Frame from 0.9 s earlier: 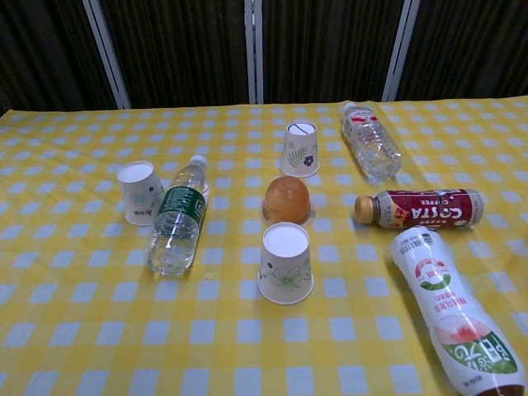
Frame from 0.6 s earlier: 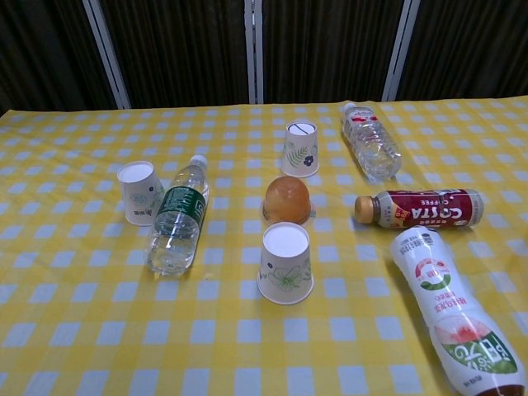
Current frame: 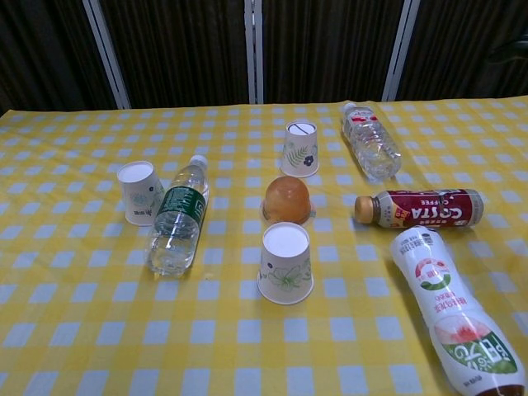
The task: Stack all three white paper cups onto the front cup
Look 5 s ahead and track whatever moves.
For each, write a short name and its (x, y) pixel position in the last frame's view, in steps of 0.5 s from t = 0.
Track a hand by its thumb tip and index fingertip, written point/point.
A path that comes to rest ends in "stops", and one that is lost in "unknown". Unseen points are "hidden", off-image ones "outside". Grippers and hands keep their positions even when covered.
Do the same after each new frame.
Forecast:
white paper cup with fern print and black line: (300, 149) (300, 149) (300, 149) (294, 144) (288, 130) (288, 125) (313, 170) (292, 192) (280, 209) (284, 248) (285, 257)
right robot hand: (526, 114)/(488, 60) (364, 120)/(325, 68) (323, 145)/(298, 104) (304, 142)/(288, 108) (291, 130)/(278, 100) (298, 123)/(276, 92) (330, 168)/(288, 146) (312, 192)/(265, 169) (303, 213)/(251, 184) (318, 237)/(244, 184) (402, 206)/(311, 119)

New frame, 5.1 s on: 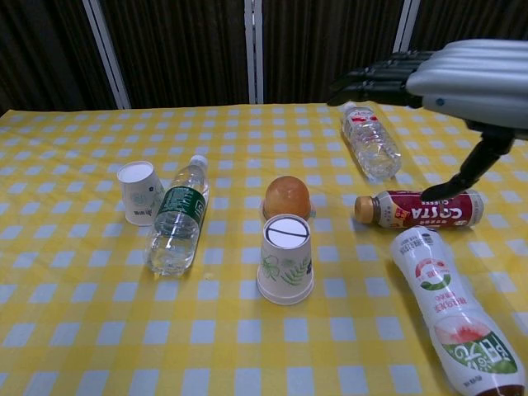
white paper cup with flowers and lettering: (142, 193) (142, 193) (142, 193) (142, 193) (138, 194) (141, 159) (192, 160) (270, 196) (284, 205) (278, 212) (284, 238)
clear water bottle with green label: (179, 218) (179, 218) (179, 218) (179, 218) (179, 218) (191, 217) (204, 217) (213, 219) stops
left robot hand: outside (22, 179)/(77, 81) (70, 187)/(124, 105) (110, 197)/(151, 142) (126, 200)/(151, 165) (126, 164)/(147, 130) (173, 164)/(199, 126) (251, 200)/(283, 160) (267, 207)/(299, 169) (258, 212)/(296, 173) (246, 220)/(311, 156)

